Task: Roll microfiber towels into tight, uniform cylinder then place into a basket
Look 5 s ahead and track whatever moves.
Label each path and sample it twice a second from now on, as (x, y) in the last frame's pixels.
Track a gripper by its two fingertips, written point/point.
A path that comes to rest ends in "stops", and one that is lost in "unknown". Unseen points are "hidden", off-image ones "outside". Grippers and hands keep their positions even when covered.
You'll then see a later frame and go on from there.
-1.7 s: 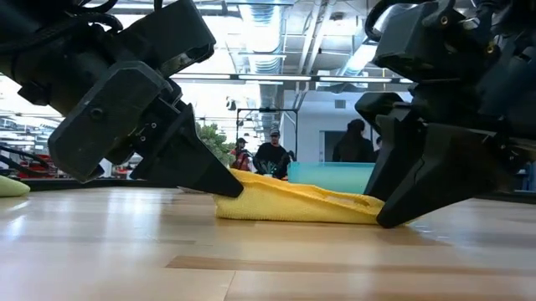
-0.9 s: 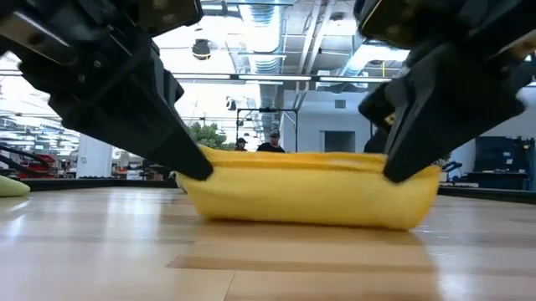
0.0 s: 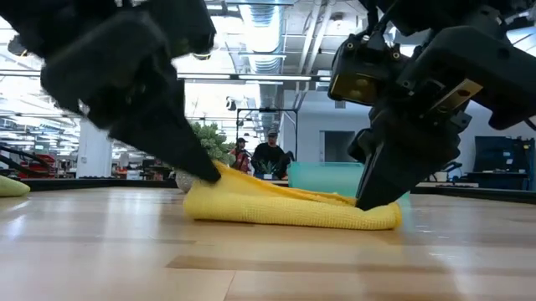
robot's left gripper: (216, 177)/(219, 180) (221, 135)/(223, 133) (219, 196)/(219, 196) (204, 162)/(204, 162) (239, 184)/(239, 184) (217, 205)/(217, 205) (221, 201)/(221, 201) (227, 170)/(227, 170) (226, 188)/(226, 188) (202, 213)/(202, 213) (204, 213)/(204, 213)
robot's right gripper: (364, 222)/(363, 222) (368, 222)/(367, 223) (370, 223)/(367, 223) (365, 221)/(359, 222) (352, 216)/(347, 216) (326, 181)/(326, 180) (338, 141)/(336, 146) (329, 206)/(329, 206) (330, 205)/(330, 205) (316, 163)/(316, 163) (301, 125)/(295, 128)

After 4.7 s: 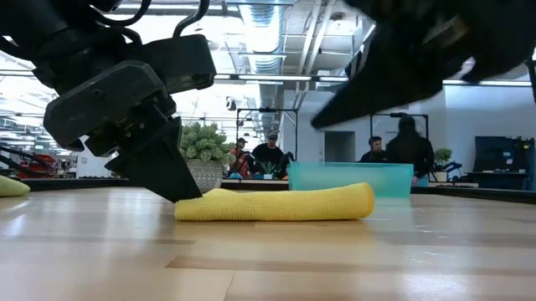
yellow microfiber towel: (277, 205) (277, 205) (277, 205) (277, 206) (281, 207) (283, 206) (280, 204) (266, 197) (257, 194) (252, 197) (241, 200)
robot's left gripper: (203, 213)/(203, 213) (204, 213)/(204, 213) (205, 208)/(205, 208) (250, 159)/(250, 159) (238, 216)/(238, 216) (231, 221)/(231, 221) (231, 219)/(231, 219) (237, 197)/(237, 197) (201, 202)/(201, 202) (190, 135)/(189, 135) (215, 145)/(215, 145)
robot's right gripper: (316, 125)/(315, 126) (288, 178)/(278, 168) (280, 216)/(274, 206) (282, 217)/(280, 215) (288, 217)/(285, 214) (299, 164)/(280, 159) (283, 206)/(276, 199) (284, 189)/(280, 189) (260, 175)/(258, 177) (264, 178)/(262, 180) (250, 210)/(249, 212)

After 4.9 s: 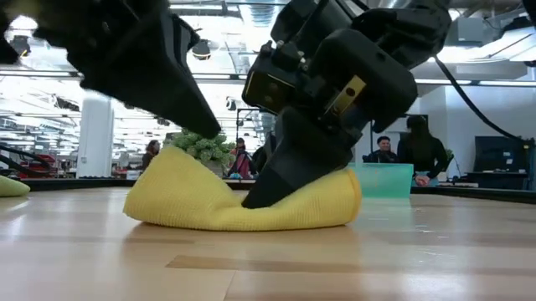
yellow microfiber towel: (241, 200) (241, 200) (240, 203) (229, 198) (216, 198) (210, 200) (210, 202) (201, 203) (195, 197) (205, 206) (231, 209)
robot's left gripper: (218, 134)/(218, 134) (235, 136)/(234, 140) (201, 172)/(192, 182) (174, 185)/(169, 188) (132, 184)/(132, 184) (136, 183)/(135, 183) (133, 185)/(132, 185) (110, 186)/(109, 186) (89, 187)/(88, 187) (123, 191)/(123, 191) (161, 171)/(160, 174)
robot's right gripper: (250, 210)/(248, 212) (250, 206)/(247, 209) (247, 202)/(245, 205) (243, 192)/(236, 201) (250, 113)/(245, 120) (274, 163)/(262, 168) (331, 178)/(297, 185) (314, 176)/(310, 176) (325, 129)/(323, 130) (304, 174)/(303, 174) (332, 201)/(331, 202)

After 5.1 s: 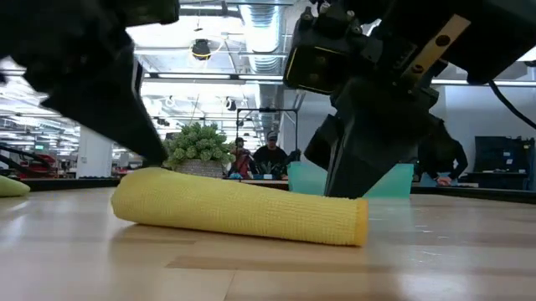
yellow microfiber towel: (237, 209) (247, 210) (254, 210) (253, 210) (250, 210) (243, 210) (234, 210) (220, 206) (195, 195) (191, 196) (192, 202)
robot's left gripper: (164, 158)/(163, 161) (171, 179)/(170, 182) (155, 191)/(154, 192) (203, 176)/(203, 176) (185, 222)/(185, 222) (182, 224)/(182, 224) (181, 225)/(181, 225) (174, 168)/(174, 168) (188, 128)/(175, 130) (170, 199)/(124, 231) (144, 229)/(119, 244)
robot's right gripper: (339, 206)/(336, 208) (352, 216)/(349, 218) (361, 218)/(352, 223) (357, 212)/(340, 223) (337, 152)/(328, 159) (261, 143)/(248, 157) (236, 209)/(229, 201) (229, 205)/(228, 205) (196, 167)/(194, 168) (204, 176)/(203, 177) (212, 182)/(208, 187)

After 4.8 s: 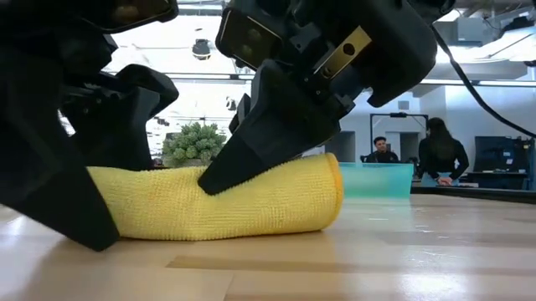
yellow microfiber towel: (198, 201) (183, 204) (177, 203) (170, 202) (157, 201) (136, 199) (125, 195) (158, 199) (191, 204) (216, 208) (221, 213)
robot's left gripper: (157, 221)/(115, 249) (130, 233)/(128, 235) (125, 206)/(124, 207) (119, 210)/(117, 211) (114, 212)/(112, 213) (98, 205)/(81, 213) (109, 158)/(67, 169) (56, 174)/(52, 175) (96, 150)/(90, 153) (167, 113)/(167, 113) (128, 210)/(128, 210)
robot's right gripper: (210, 183)/(208, 185) (239, 119)/(236, 127) (260, 119)/(248, 128) (269, 161)/(246, 155) (270, 212)/(256, 200) (237, 179)/(235, 178) (232, 189)/(231, 189) (291, 148)/(289, 150) (295, 168)/(294, 169) (330, 204)/(329, 205) (334, 207)/(332, 209)

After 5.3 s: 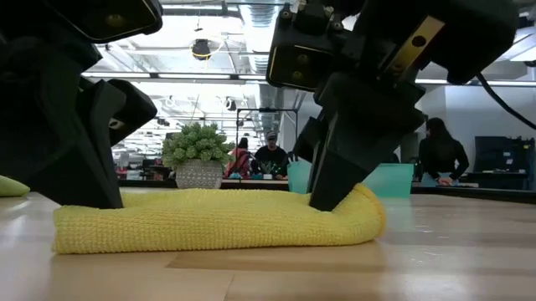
yellow microfiber towel: (220, 218) (220, 210) (219, 204) (217, 199) (215, 200) (200, 215) (211, 211) (221, 208) (221, 208) stops
robot's left gripper: (111, 224)/(111, 224) (107, 226)/(107, 227) (105, 228)/(105, 228) (103, 230)/(103, 230) (102, 230)/(102, 230) (97, 223)/(97, 223) (190, 180)/(190, 180) (168, 205)/(168, 205) (164, 207)/(164, 207) stops
robot's right gripper: (320, 207)/(313, 213) (319, 150)/(309, 158) (352, 160)/(345, 163) (341, 132)/(336, 137) (319, 72)/(310, 84) (319, 199)/(315, 202) (327, 205)/(323, 208) (333, 206)/(328, 208) (298, 106)/(293, 111) (261, 203)/(230, 181) (238, 209)/(219, 178)

